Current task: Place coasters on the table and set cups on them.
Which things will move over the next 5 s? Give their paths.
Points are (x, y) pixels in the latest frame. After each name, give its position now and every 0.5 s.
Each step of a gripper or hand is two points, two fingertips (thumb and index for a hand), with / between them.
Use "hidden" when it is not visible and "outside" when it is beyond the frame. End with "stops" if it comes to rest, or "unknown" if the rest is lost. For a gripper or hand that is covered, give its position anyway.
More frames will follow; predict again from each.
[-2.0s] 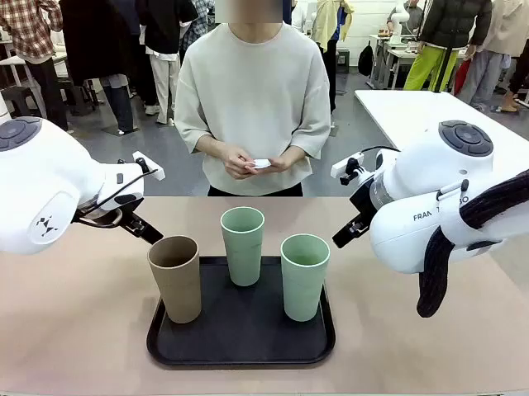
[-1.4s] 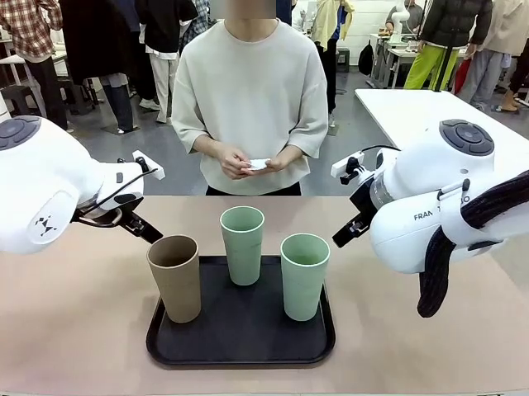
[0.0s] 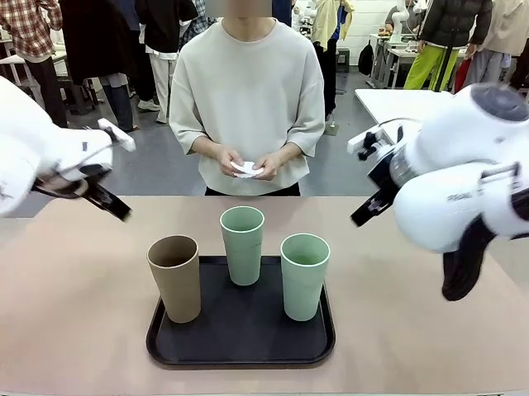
white paper coaster: (249, 169) (251, 167) (256, 164) (261, 163) (255, 162) (248, 160) (254, 164) (315, 189) (375, 214) (403, 231) (403, 233)
white paper coaster: (246, 170) (249, 167) (254, 165) (259, 164) (252, 162) (245, 161) stops
white paper coaster: (246, 170) (249, 167) (254, 165) (259, 164) (252, 162) (245, 161) stops
hand on the left: (243, 164)/(240, 172) (244, 161)/(243, 168) (250, 160)/(250, 168) (254, 158)/(255, 165) (245, 158)/(248, 165) (237, 158)/(241, 166) (231, 158)/(236, 166) (233, 158)/(237, 166) stops
hand on the right: (255, 167)/(254, 177) (258, 163)/(258, 172) (261, 162)/(261, 170) (266, 161)/(267, 168) (260, 160)/(262, 167) (255, 159)/(256, 165) (263, 163)/(265, 168) (324, 185)/(329, 185) (385, 207)/(393, 203) (397, 217)/(404, 212) (318, 172)/(323, 176)
robot's left gripper: (128, 220)/(99, 200) (76, 241)/(47, 220) (77, 246)/(48, 226) (62, 225)/(55, 234) outside outside stops
robot's right gripper: (383, 202)/(355, 222) (439, 208)/(406, 231) (447, 213)/(413, 236) (465, 226)/(447, 217) (519, 217)/(515, 182) outside outside stops

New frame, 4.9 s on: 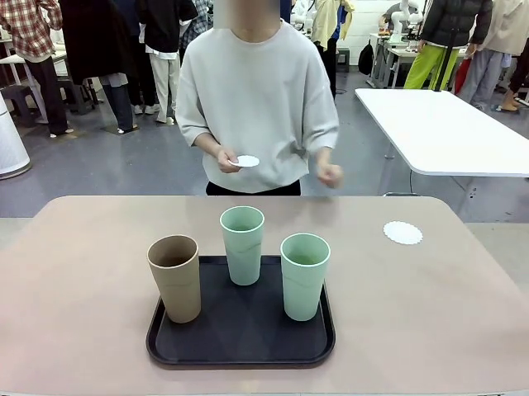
white paper coaster: (245, 161) (236, 162) (231, 163) (234, 163) (239, 162) (243, 160) (247, 159) (248, 157) stops
white paper coaster: (245, 161) (236, 162) (231, 163) (234, 163) (239, 162) (243, 160) (247, 159) (248, 157) stops
hand on the left: (237, 161)/(239, 167) (230, 162)/(232, 169) (226, 163)/(228, 170) (228, 164)/(230, 171) (231, 162)/(235, 169) (233, 159)/(240, 166) (235, 157)/(244, 164) (237, 156)/(245, 163) stops
hand on the right: (333, 174)/(340, 177) (256, 164)/(258, 170) (238, 161)/(240, 168) (241, 162)/(242, 168) (246, 160)/(247, 167) (252, 159)/(253, 166) (256, 157)/(257, 165) stops
robot's right gripper: outside outside (501, 224)/(496, 204) (427, 216)/(421, 220) (403, 221)/(400, 231) (394, 219)/(395, 238) (353, 250)/(362, 275) (349, 259)/(362, 285) (344, 248)/(355, 276) (333, 242)/(343, 275) (328, 249)/(339, 282)

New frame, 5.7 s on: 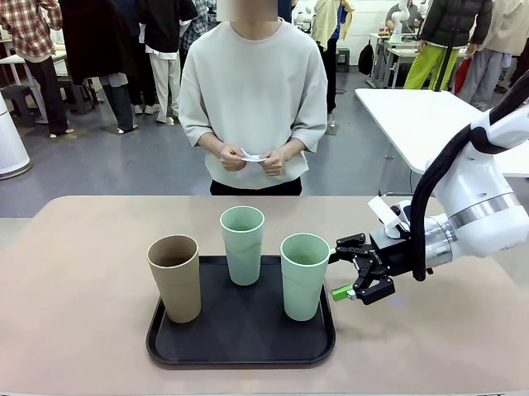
light green cup: (303, 276) (303, 276) (303, 276) (303, 275) (301, 275) (325, 224) (341, 192) (351, 183) (385, 166) (435, 147) (458, 141)
robot's right gripper: (319, 264)/(331, 295) (309, 267)/(322, 298) (299, 273)/(313, 303) (291, 282)/(297, 296) (290, 285)/(294, 293) (303, 247)/(314, 273) (330, 190)/(340, 212) (329, 193)/(339, 216) (381, 162)/(388, 181) (426, 144)/(432, 163) (444, 145)/(450, 163)

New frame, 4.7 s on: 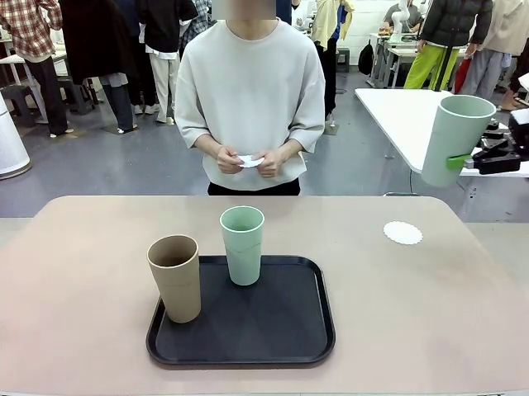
light green cup: (455, 139) (458, 141) (447, 158) (438, 180) (433, 190) (425, 195) (418, 200) (413, 204) stops
robot's right gripper: (440, 144)/(446, 162) (444, 145)/(450, 163) (432, 160)/(443, 176) (426, 186)/(438, 201) (414, 197)/(426, 213) (406, 197)/(419, 213) (405, 202)/(417, 217) (400, 206)/(412, 220) (402, 204)/(415, 220) (410, 206)/(423, 221) (439, 205)/(449, 218)

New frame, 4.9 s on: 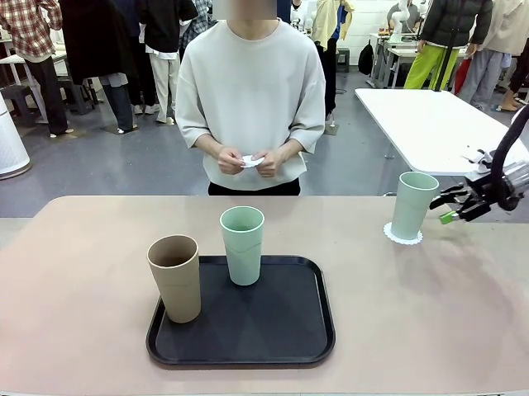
white paper coaster: (251, 161) (251, 161) (251, 161) (252, 161) (252, 161) (252, 161) (252, 161) (252, 161) (253, 163) (258, 165) (263, 165)
hand on the left: (242, 158)/(244, 164) (242, 158)/(244, 164) (242, 157)/(244, 164) (243, 157)/(244, 164) (243, 157)/(245, 164) (243, 157)/(245, 164) (243, 157)/(244, 164) (244, 158)/(242, 165) (246, 158)/(243, 165) (239, 167)/(238, 173) (236, 193)/(232, 200)
hand on the right: (252, 158)/(257, 166) (253, 158)/(256, 166) (254, 158)/(256, 167) (254, 158)/(256, 167) (253, 158)/(257, 166) (252, 158)/(257, 166) (253, 158)/(256, 167) (255, 159)/(256, 167) (257, 160)/(256, 169) (266, 162)/(264, 170) (272, 163)/(270, 171)
robot's right gripper: (429, 207)/(440, 220) (468, 187)/(482, 204) (479, 148)/(480, 170) (484, 136)/(473, 157) (484, 137)/(474, 158) (485, 138)/(475, 159) (472, 187)/(451, 198) (466, 195)/(443, 204) (477, 180)/(481, 165) outside outside

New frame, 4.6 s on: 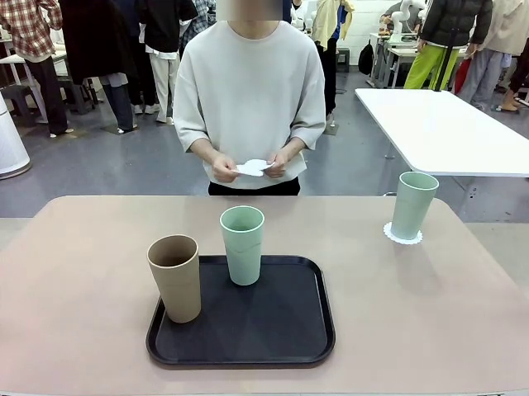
white paper coaster: (259, 165) (263, 166) (258, 166) (244, 170) (236, 172) (240, 171) (248, 169) (252, 167) (257, 165) stops
hand on the left: (237, 169)/(236, 175) (236, 199)/(231, 207) (240, 188)/(238, 198) (236, 171)/(235, 180) (229, 171)/(227, 178) (234, 171)/(233, 177) (241, 168)/(241, 174) (245, 166)/(247, 172) (250, 163)/(252, 170) stops
hand on the right: (269, 163)/(265, 171) (273, 163)/(271, 171) (267, 164)/(266, 172) (250, 169)/(253, 175) (239, 172)/(244, 178) (243, 170)/(248, 177) (250, 168)/(255, 175) (255, 167)/(259, 173) (260, 166)/(264, 172) stops
robot's right gripper: outside outside outside outside outside outside (467, 170)/(485, 180) (413, 195)/(435, 219) (420, 189)/(443, 212) (365, 194)/(373, 221) (308, 221)/(315, 246)

